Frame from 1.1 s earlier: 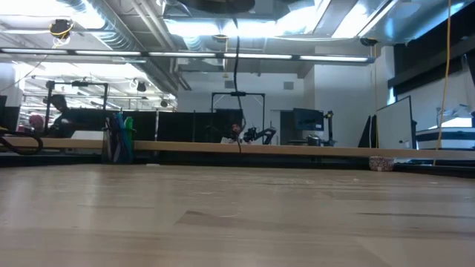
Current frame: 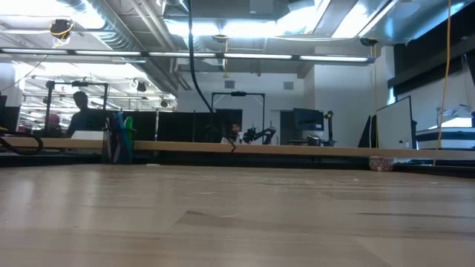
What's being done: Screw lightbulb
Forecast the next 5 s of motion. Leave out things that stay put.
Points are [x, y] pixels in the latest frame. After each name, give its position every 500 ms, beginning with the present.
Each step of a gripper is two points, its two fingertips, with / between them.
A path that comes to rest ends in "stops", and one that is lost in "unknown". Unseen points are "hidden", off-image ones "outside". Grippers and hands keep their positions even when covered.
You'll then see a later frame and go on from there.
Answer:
white light bulb: hidden hidden hidden hidden [194, 45] [193, 89] [190, 96] [170, 129] [159, 148] [149, 145] [86, 139]
chrome lamp socket base: hidden [215, 0] [220, 4] [237, 48] [261, 108] [266, 152] [267, 156] stops
robot's left gripper: outside outside outside outside [196, 65]/[197, 60] [191, 106]/[194, 103] [189, 116]/[191, 112] [149, 167]/[146, 166] [145, 148]/[137, 143] [151, 66]/[143, 54] [128, 70]/[120, 55]
robot's right gripper: outside outside outside [210, 4]/[225, 13] [239, 100]/[247, 102] [247, 149]/[254, 147] [249, 141]/[259, 139] [280, 72]/[285, 82] [286, 44]/[290, 60] outside/[320, 20] [343, 23]/[333, 54]

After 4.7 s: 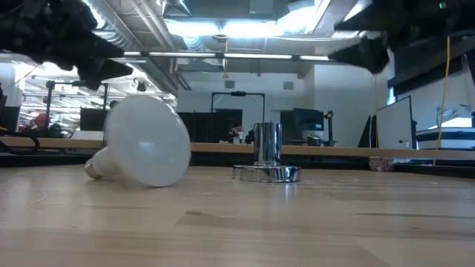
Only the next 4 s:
white light bulb: [141, 142] [49, 137] [15, 154] [18, 149] [21, 144] [65, 144] [106, 146] [125, 147] [132, 148]
robot's left gripper: [135, 71]/[127, 57] [125, 71]/[116, 60] [123, 72]/[113, 61] [130, 67]/[121, 55] stops
robot's right gripper: [334, 12]/[329, 43] [356, 32]/[344, 62] [384, 39]/[363, 69] [400, 27]/[376, 61] stops

